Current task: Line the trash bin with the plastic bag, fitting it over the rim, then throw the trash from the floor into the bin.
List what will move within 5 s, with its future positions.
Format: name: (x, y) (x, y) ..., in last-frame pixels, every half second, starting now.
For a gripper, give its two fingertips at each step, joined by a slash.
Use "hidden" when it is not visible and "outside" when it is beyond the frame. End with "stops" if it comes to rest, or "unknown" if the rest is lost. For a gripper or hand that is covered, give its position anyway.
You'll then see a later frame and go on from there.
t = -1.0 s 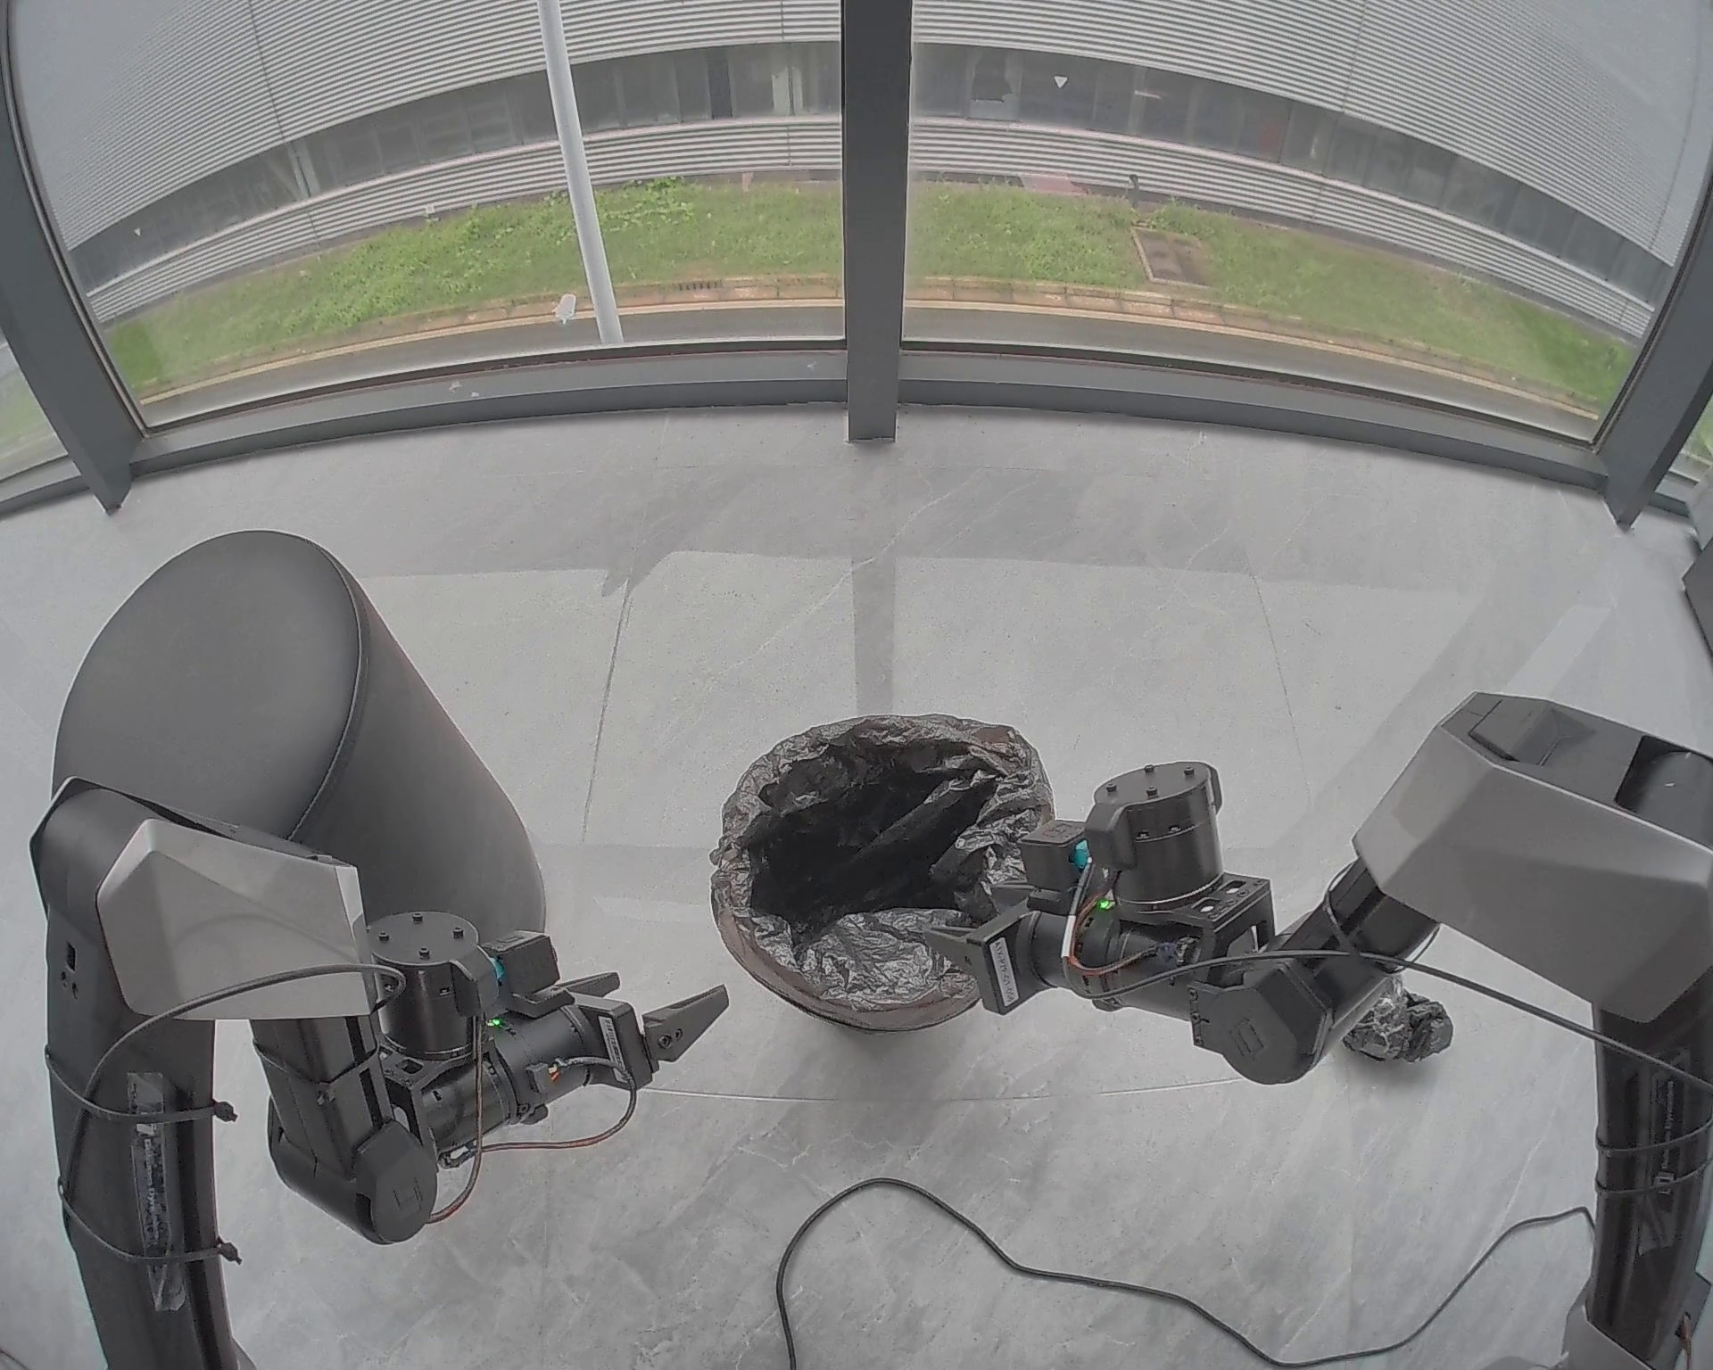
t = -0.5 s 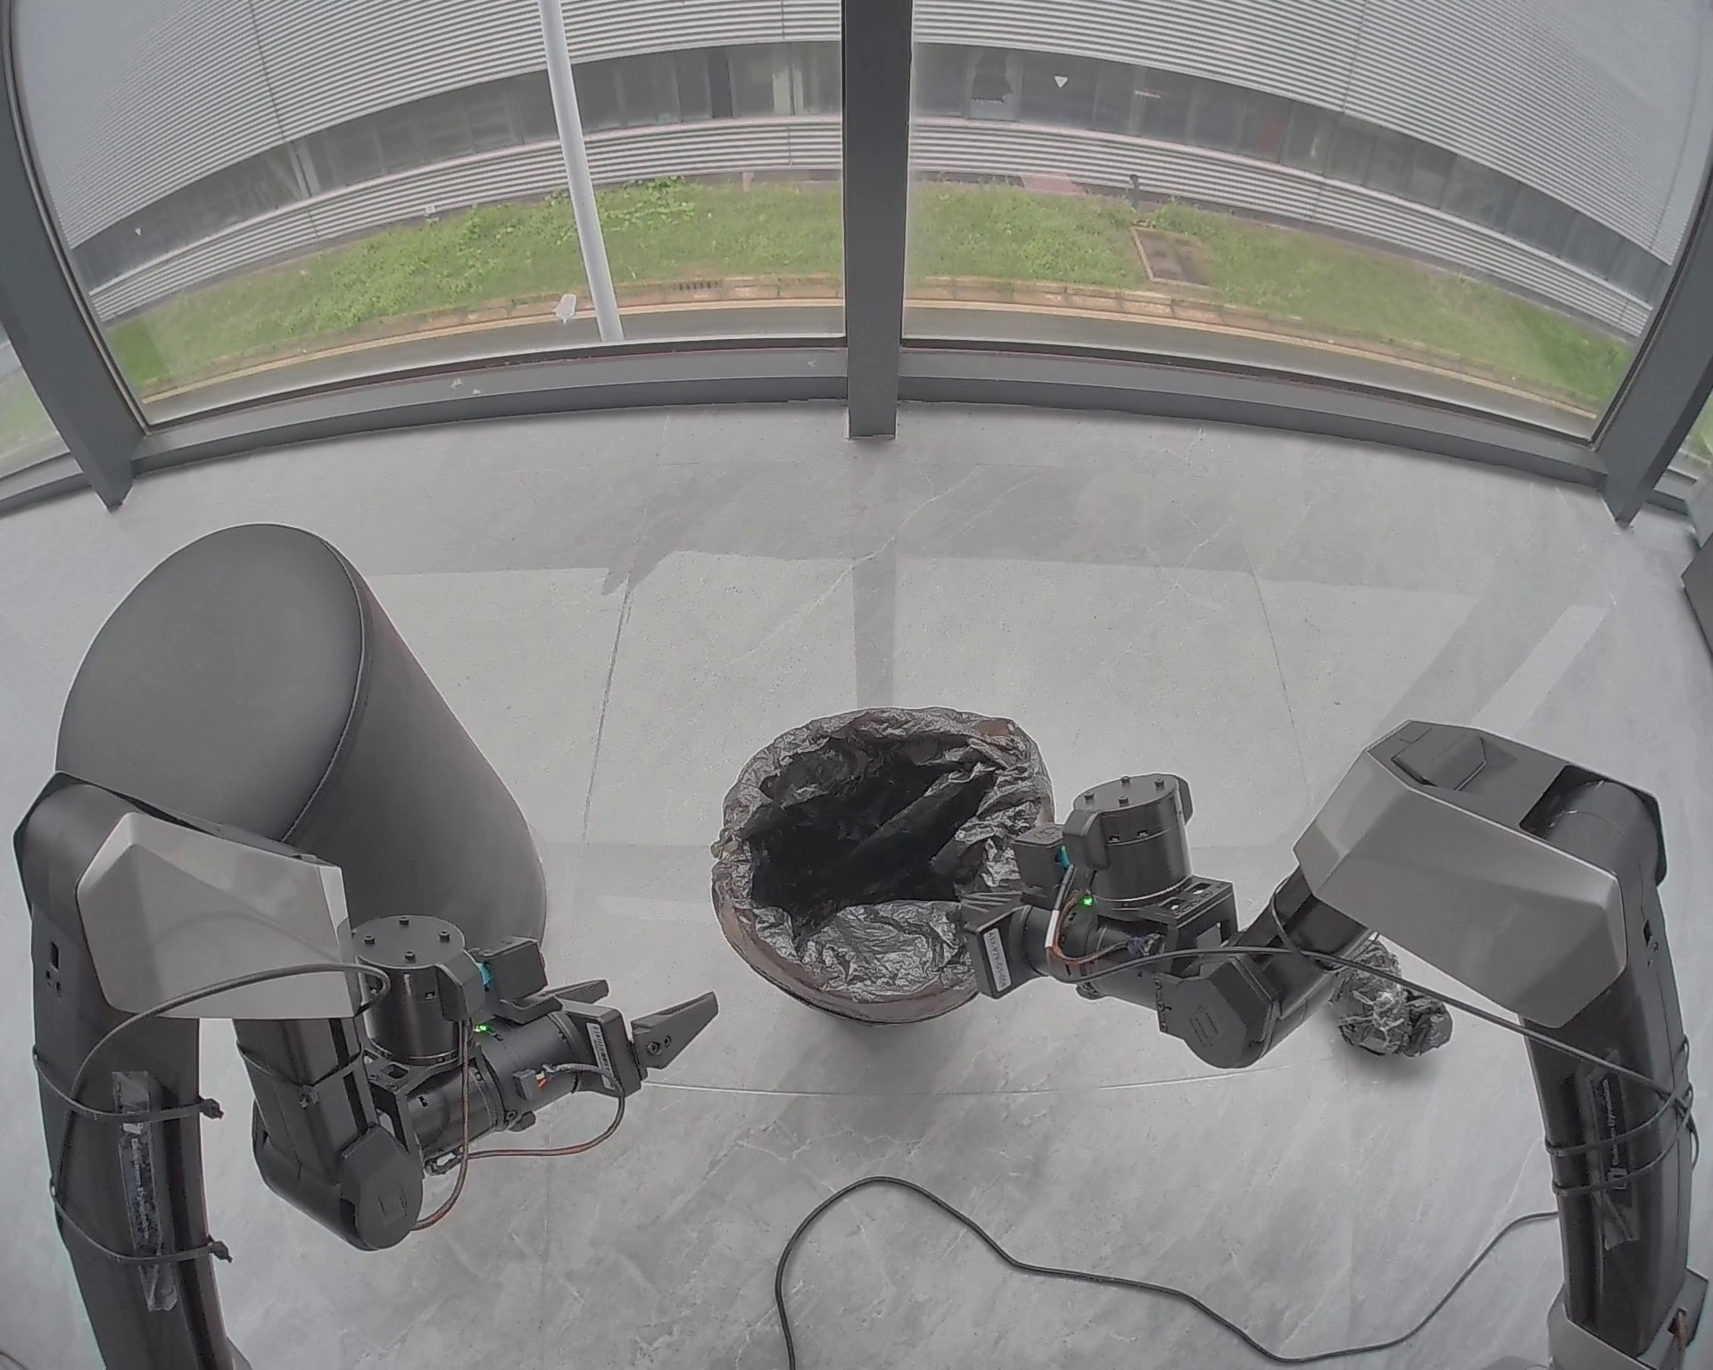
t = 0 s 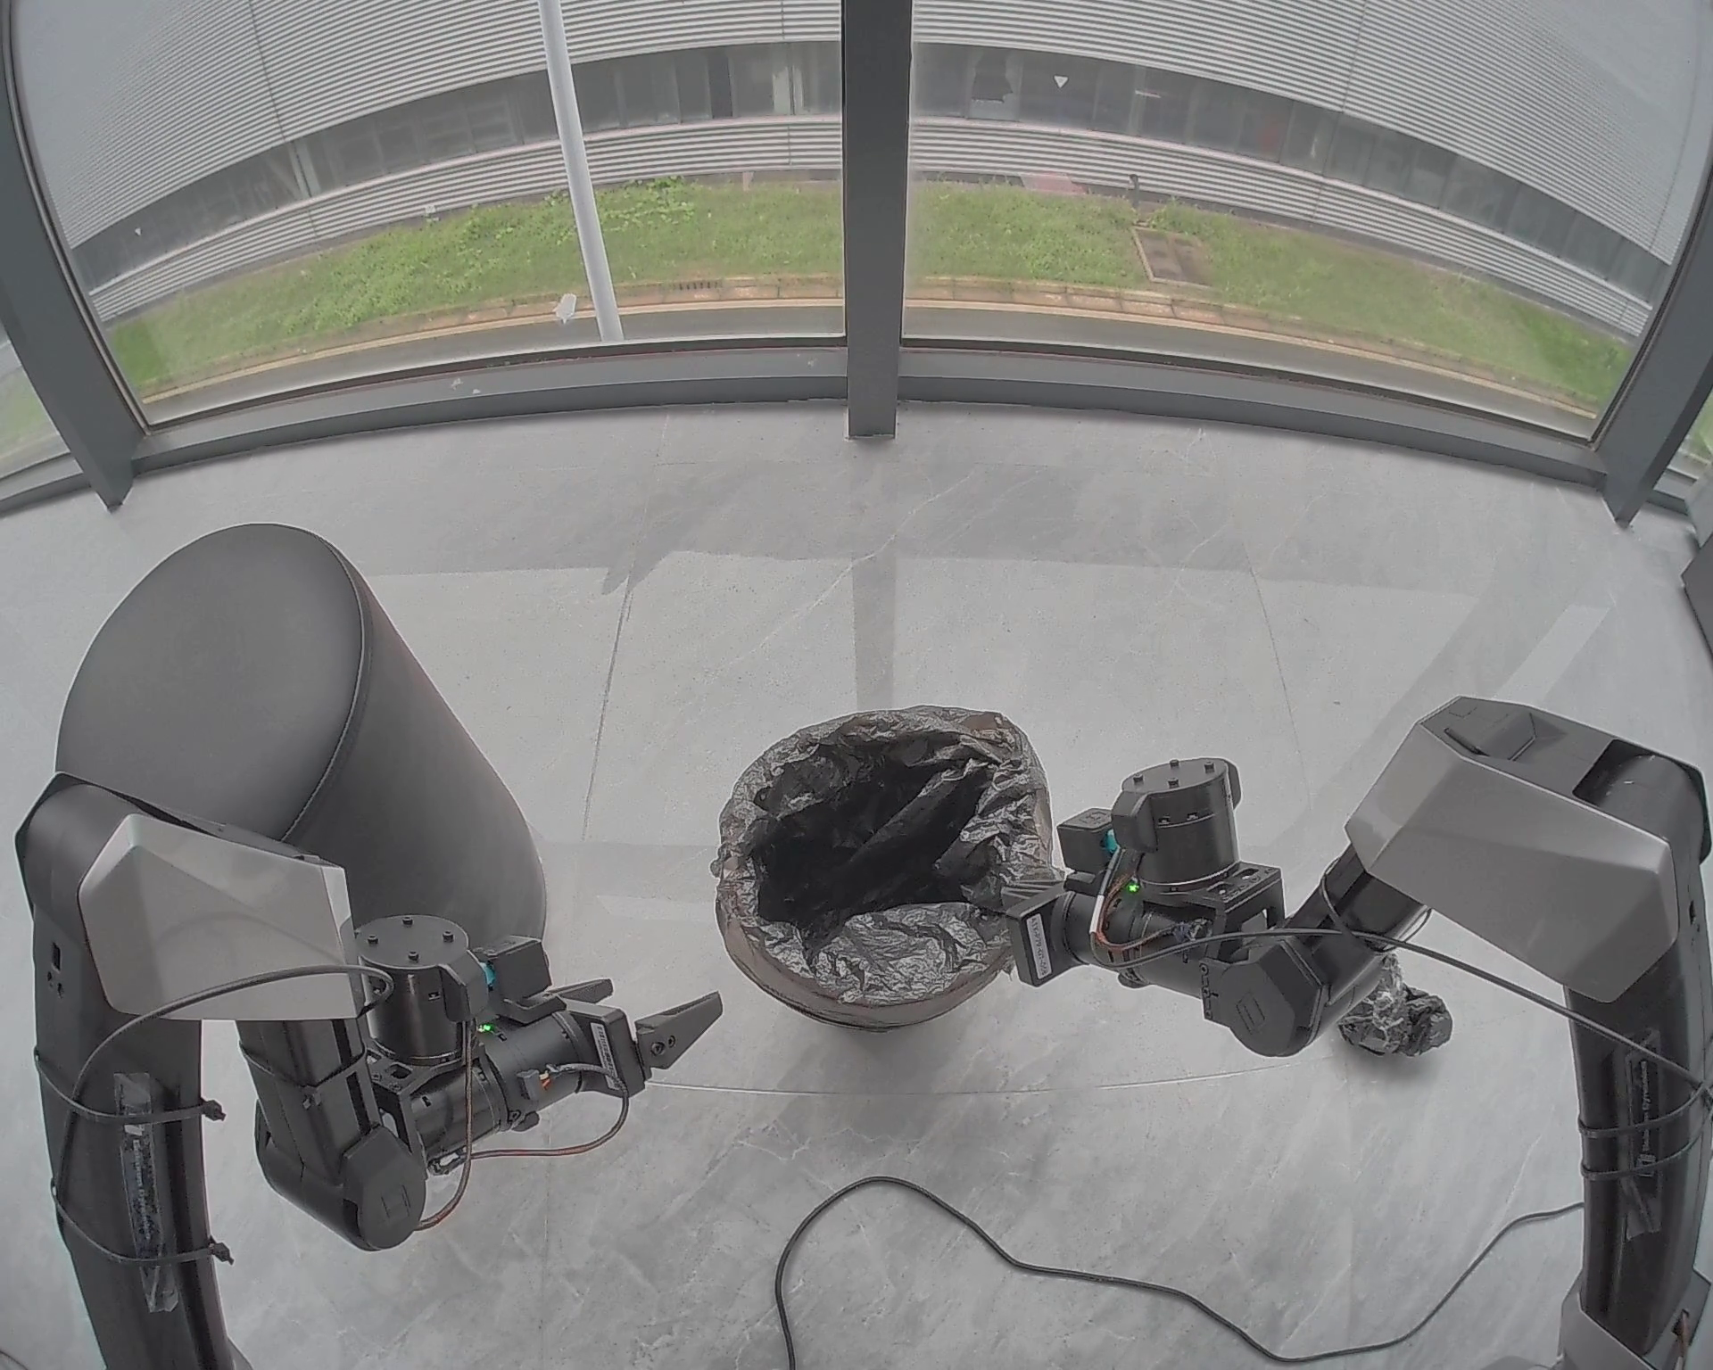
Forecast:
crumpled black and white plastic trash: (1381, 993) (1381, 993) (1381, 993) (1377, 973) (1368, 930) (1374, 958) (1380, 985) (1376, 1010) (1370, 1036) (1405, 1033) (1455, 959)
black plastic bin liner: (886, 862) (886, 862) (886, 862) (884, 838) (881, 785) (883, 816) (885, 852) stops
robot's left gripper: (615, 985)/(717, 1000) (618, 983)/(721, 999) (597, 941)/(702, 954) (639, 934)/(743, 935) (644, 930)/(748, 934) (645, 938)/(753, 954) (667, 932)/(779, 952) (690, 948)/(806, 972) (693, 933)/(815, 951) (714, 940)/(838, 959) (719, 935)/(844, 955)
robot's right gripper: (1007, 883)/(1013, 881) (1018, 828)/(1023, 826) (1279, 863)/(1283, 862) (1444, 961)/(1456, 954) (1406, 938)/(1483, 891) (1424, 916)/(1482, 857) (1421, 908)/(1468, 845) (1393, 934)/(1432, 871) (1334, 1078)/(1367, 1036) (1363, 1063)/(1406, 1019) (1416, 1011)/(1420, 1009)

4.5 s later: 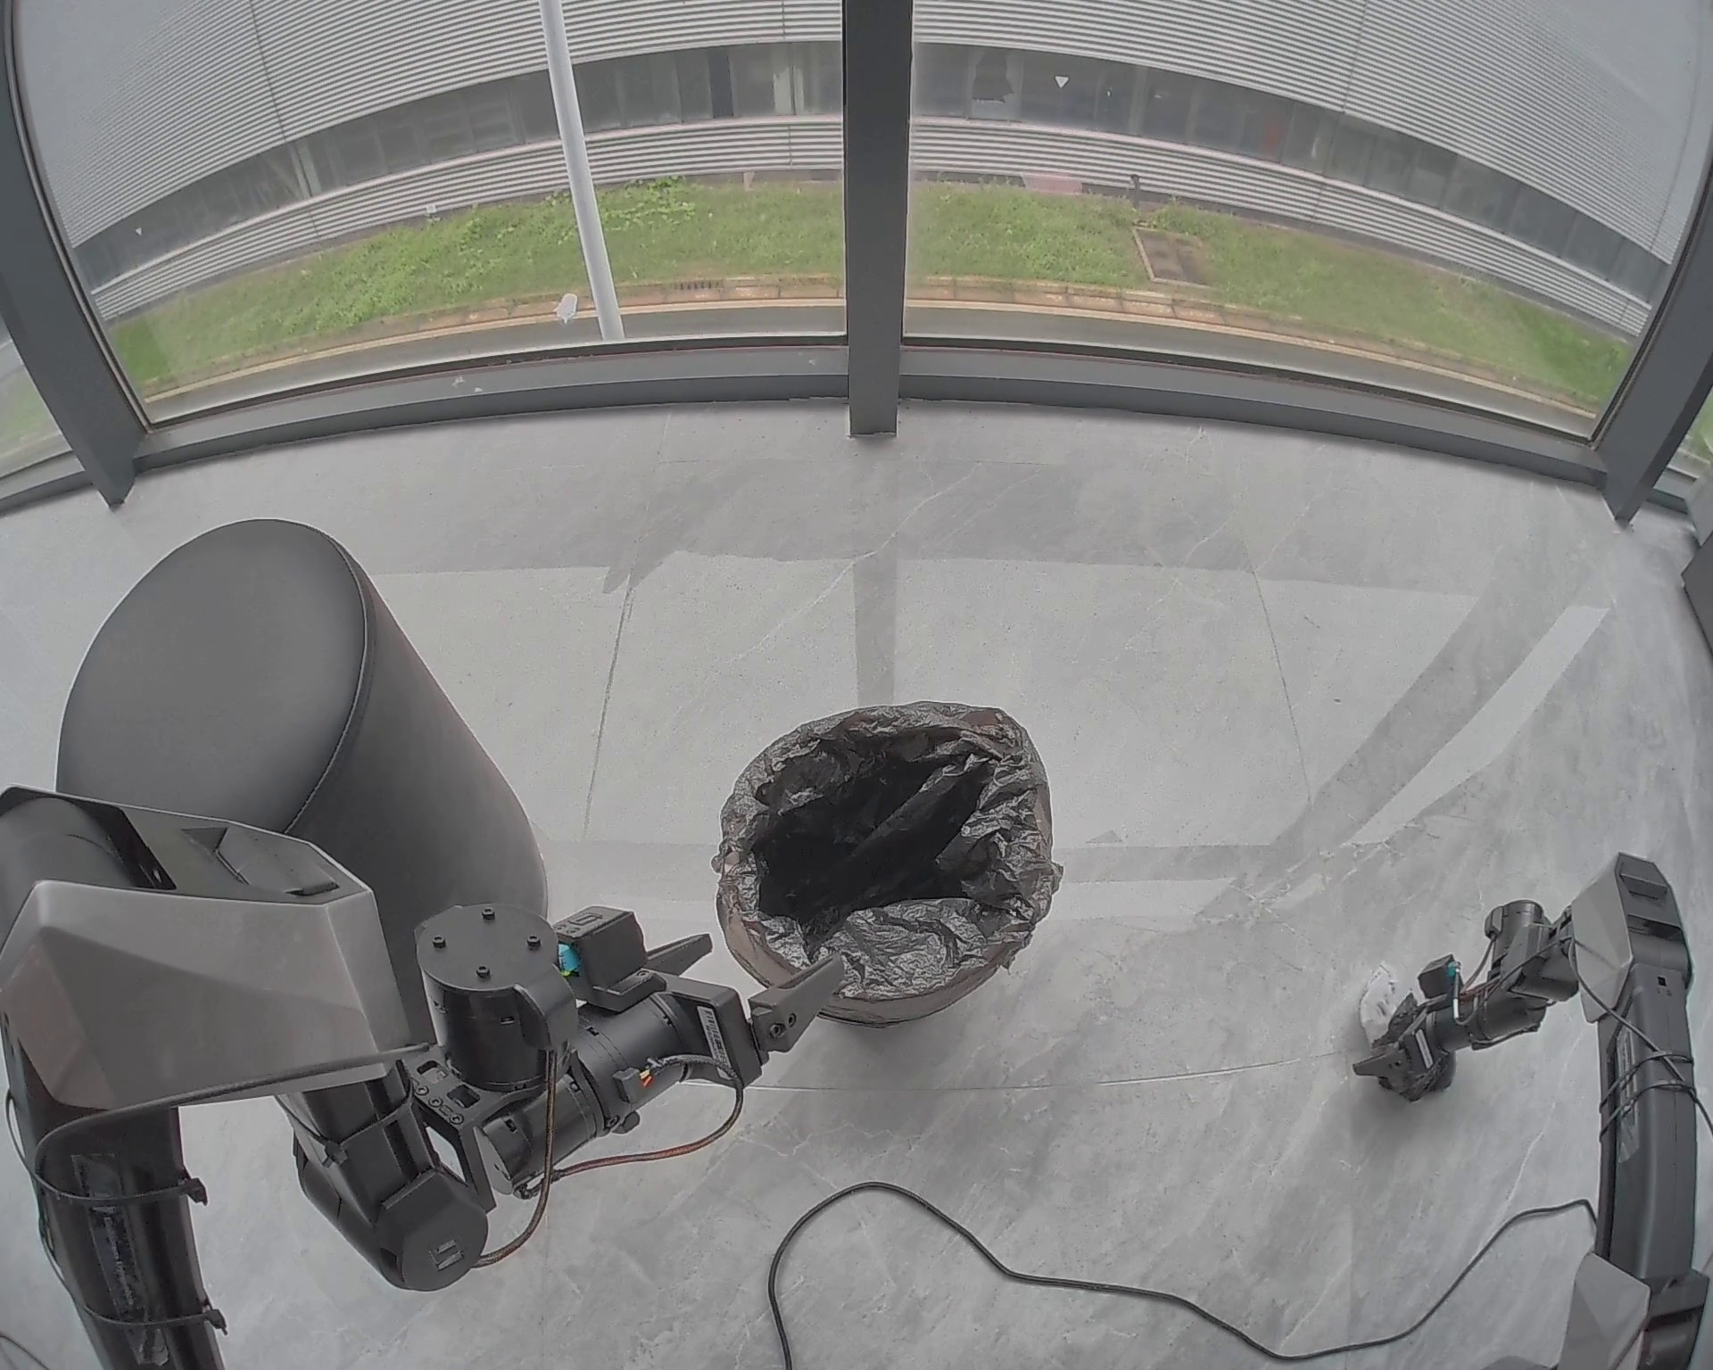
crumpled black and white plastic trash: (1405, 1033) (1455, 959) (1504, 886) (1343, 702) (942, 706) (889, 805) (862, 883) (870, 910) stops
robot's left gripper: (714, 940)/(838, 959) (719, 935)/(844, 955) (747, 938)/(876, 964) (745, 918)/(876, 943) (660, 819)/(793, 832) (607, 775)/(738, 782) (569, 768)/(695, 770) (556, 773)/(683, 775) (491, 789)/(618, 796) (345, 780)/(456, 792) (180, 859)/(270, 877)
robot's right gripper: (1363, 1063)/(1406, 1019) (1416, 1011)/(1420, 1009) (1499, 862)/(1503, 862) (1339, 656)/(1344, 655) (931, 692)/(937, 688) (840, 778)/(873, 746) (843, 803)/(903, 729) (913, 770)/(974, 706) (1254, 721)/(1310, 705) outside outside

